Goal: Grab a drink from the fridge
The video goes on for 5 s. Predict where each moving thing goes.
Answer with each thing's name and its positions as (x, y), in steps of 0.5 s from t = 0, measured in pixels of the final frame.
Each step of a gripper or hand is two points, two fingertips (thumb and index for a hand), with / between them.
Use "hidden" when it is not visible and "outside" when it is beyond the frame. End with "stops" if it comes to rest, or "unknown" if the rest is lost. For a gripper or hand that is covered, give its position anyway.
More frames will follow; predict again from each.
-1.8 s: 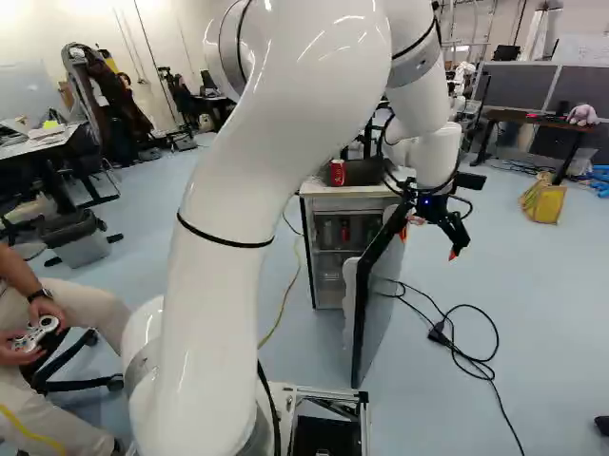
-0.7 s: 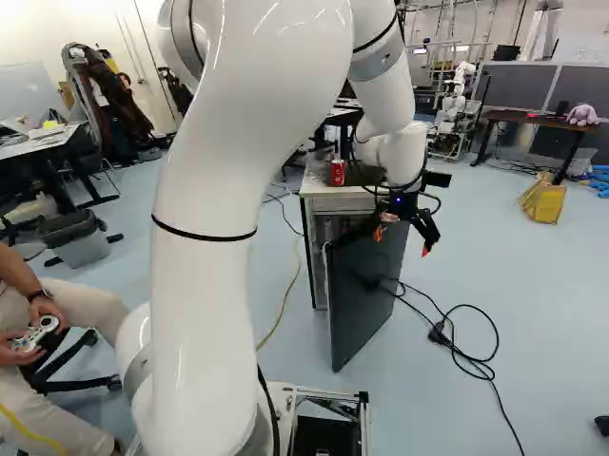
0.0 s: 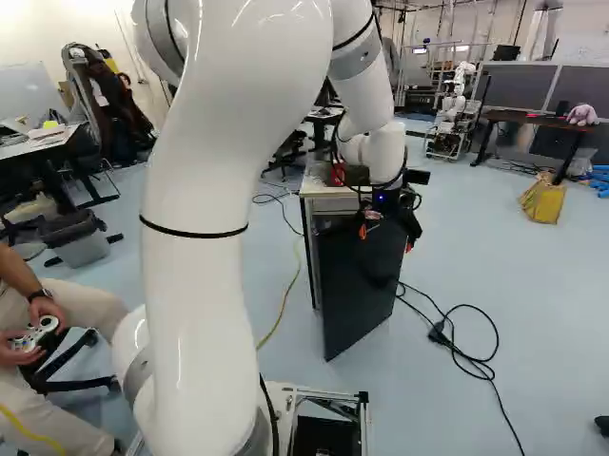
black mini fridge door: (361, 276) (359, 273) (357, 269) (356, 266) (355, 264) (355, 262) (354, 260) (354, 258) stops
robot gripper: (363, 239)/(406, 254) (353, 238)/(396, 252) (344, 236)/(387, 247) (337, 232)/(378, 241) (332, 229)/(371, 237) (329, 226)/(368, 233) (327, 224)/(365, 229) (326, 220)/(364, 224) (325, 216)/(363, 220) (324, 213)/(363, 216) (324, 212)/(362, 214)

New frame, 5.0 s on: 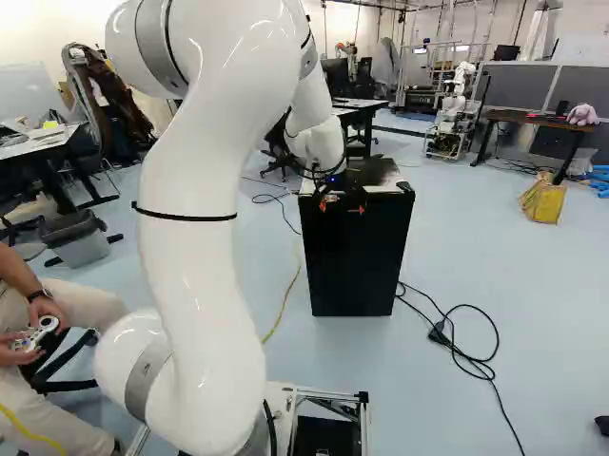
robot gripper: (324, 212)/(362, 214) (323, 210)/(361, 212) (322, 212)/(361, 215) (319, 200)/(359, 203) (316, 185)/(356, 187) (314, 171)/(355, 173) (317, 168)/(358, 170) (321, 165)/(362, 167) (321, 168)/(362, 170) (321, 174)/(361, 176) (321, 176)/(361, 178)

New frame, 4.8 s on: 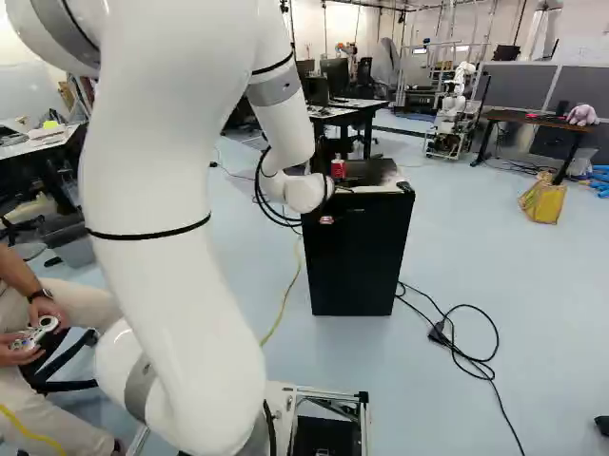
robot gripper: (321, 177)/(361, 179) (321, 176)/(361, 178) (322, 175)/(361, 177) (322, 174)/(361, 176) (322, 172)/(360, 174) (322, 171)/(359, 173) (322, 169)/(358, 171) (328, 169)/(351, 170) (330, 167)/(347, 168) (328, 165)/(346, 166) (327, 162)/(344, 163)
human hand on the left: (24, 335)/(43, 351) (24, 335)/(43, 351) (24, 335)/(44, 351) (24, 336)/(44, 351) (25, 336)/(44, 351) (26, 336)/(44, 351) (26, 335)/(44, 351) (20, 340)/(44, 350) (20, 340)/(42, 349) (17, 341)/(35, 351) (10, 345)/(24, 356)
human hand on the right: (35, 326)/(57, 332) (36, 326)/(57, 332) (36, 326)/(57, 332) (36, 326)/(57, 332) (37, 325)/(57, 332) (37, 325)/(57, 332) (36, 325)/(57, 332) (35, 326)/(57, 332) (35, 326)/(57, 332) (31, 328)/(52, 335) (26, 332)/(43, 341)

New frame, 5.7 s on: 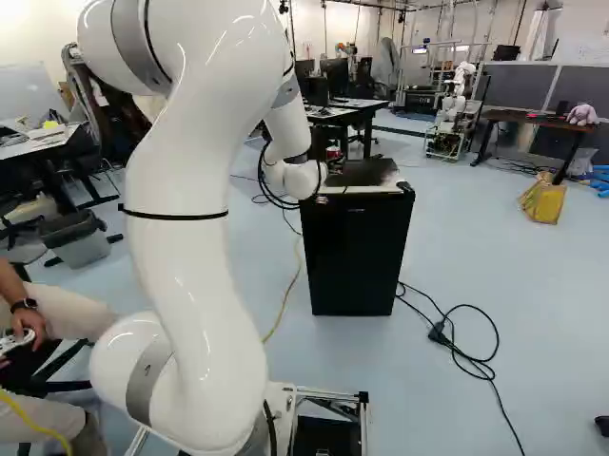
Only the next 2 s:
red soda can: (333, 160) (321, 168) (310, 176) (298, 190) (287, 206)
robot gripper: (324, 158)/(343, 159) (312, 166)/(331, 167) (300, 174)/(320, 175) (288, 188)/(309, 188) (276, 202)/(299, 203)

